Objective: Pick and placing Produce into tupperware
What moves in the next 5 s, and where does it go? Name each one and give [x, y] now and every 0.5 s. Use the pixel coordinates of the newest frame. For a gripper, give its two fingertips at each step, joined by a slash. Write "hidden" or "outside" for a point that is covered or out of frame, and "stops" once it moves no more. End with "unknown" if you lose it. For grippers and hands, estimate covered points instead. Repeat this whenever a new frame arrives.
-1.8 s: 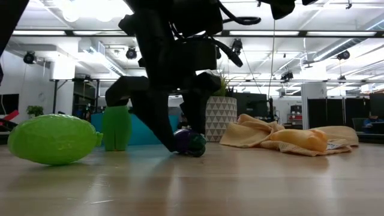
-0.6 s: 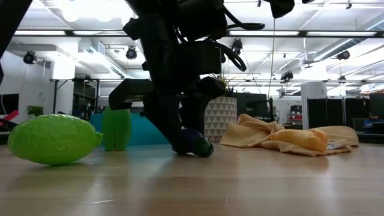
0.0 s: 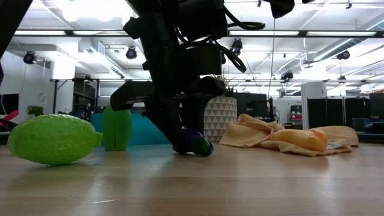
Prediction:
purple toy eggplant: [194, 143] [195, 127] [197, 110] [193, 93] [182, 73] [168, 77] [158, 92] [153, 105] [152, 110] [153, 113] [158, 113]
robot's left gripper: [194, 137]/[182, 142] [194, 134]/[182, 138] [198, 117]/[186, 121] [194, 88]/[184, 92] [180, 71]/[173, 74] [162, 77]/[158, 79] [152, 94]/[150, 95] [153, 103]/[149, 105] [153, 106]/[149, 108] [152, 113]/[147, 115] [157, 110]/[153, 113]

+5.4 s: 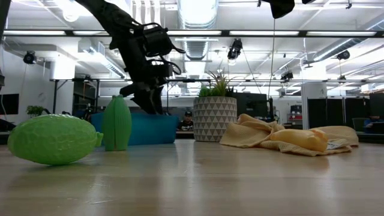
robot's left gripper: [157, 110]/[152, 114] [167, 91]/[165, 92] [166, 16]/[162, 8] [123, 0]/outside [125, 15]/[117, 7] [134, 10]/[128, 4] stops
robot's right gripper: outside outside outside outside outside outside outside outside outside [269, 19]/[264, 41] [274, 51]/[276, 69]

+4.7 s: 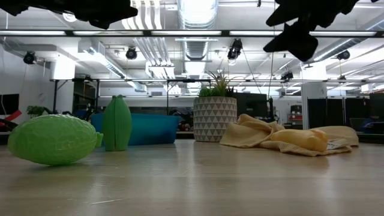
robot's right gripper: [268, 28]/[265, 50] [281, 61]/[286, 74] [280, 41]/[285, 55] [300, 38]/[303, 46] [321, 31]/[325, 36] [360, 25]/[371, 30] [327, 75]/[343, 78] [294, 90]/[310, 93] [293, 119]/[310, 121] [288, 127]/[305, 131] [289, 136]/[306, 140]

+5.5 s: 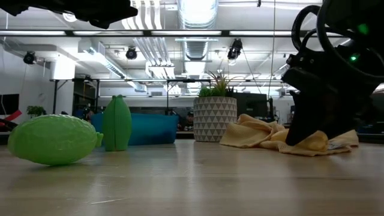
oblong yellow-orange toy food: [299, 140] [299, 140] [301, 140] [294, 133] [282, 124] [274, 118] [259, 106] [230, 82] [200, 59] [178, 47] [166, 56]
robot's left gripper: [134, 11]/[128, 4] [134, 11]/[128, 4] [134, 11]/[128, 4] [134, 11]/[128, 4] [134, 11]/[128, 4] [134, 11]/[128, 4] [134, 11]/[128, 4] [134, 11]/[128, 4] [124, 9]/[117, 3] [113, 14]/[105, 4] [111, 12]/[103, 3]
robot's right gripper: [289, 143]/[305, 145] [288, 142]/[303, 145] [290, 143]/[302, 144] [288, 139]/[298, 141] [270, 125]/[279, 127] [267, 123]/[276, 125] [248, 103]/[257, 105] [212, 54]/[220, 56] [194, 49]/[202, 50] [166, 43]/[173, 47] [161, 56]/[166, 61]

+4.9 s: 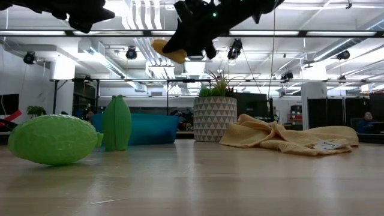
oblong yellow-orange toy food: [169, 51] [155, 77] [153, 97] [154, 107] [154, 110] [154, 114] hidden hidden hidden hidden hidden
robot's right gripper: [165, 51]/[170, 56] [150, 77]/[156, 80] [148, 104]/[154, 106] [152, 108]/[157, 109] [152, 112]/[157, 113] [152, 117]/[157, 118] [151, 117]/[158, 118] [148, 107]/[154, 110] [158, 37]/[161, 44] outside/[229, 8] outside

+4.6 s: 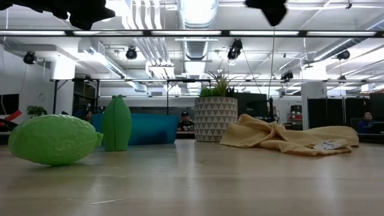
robot's left gripper: [112, 12]/[104, 4] [118, 10]/[111, 0] [128, 22]/[123, 9] [135, 20]/[130, 7] [135, 19]/[130, 6] [134, 19]/[130, 7] [134, 19]/[130, 7] [134, 20]/[130, 7] [134, 20]/[130, 7] [134, 20]/[130, 7] [136, 17]/[133, 4]
robot's right gripper: outside/[246, 4] outside outside outside outside outside outside outside outside outside [276, 75]/[276, 75]

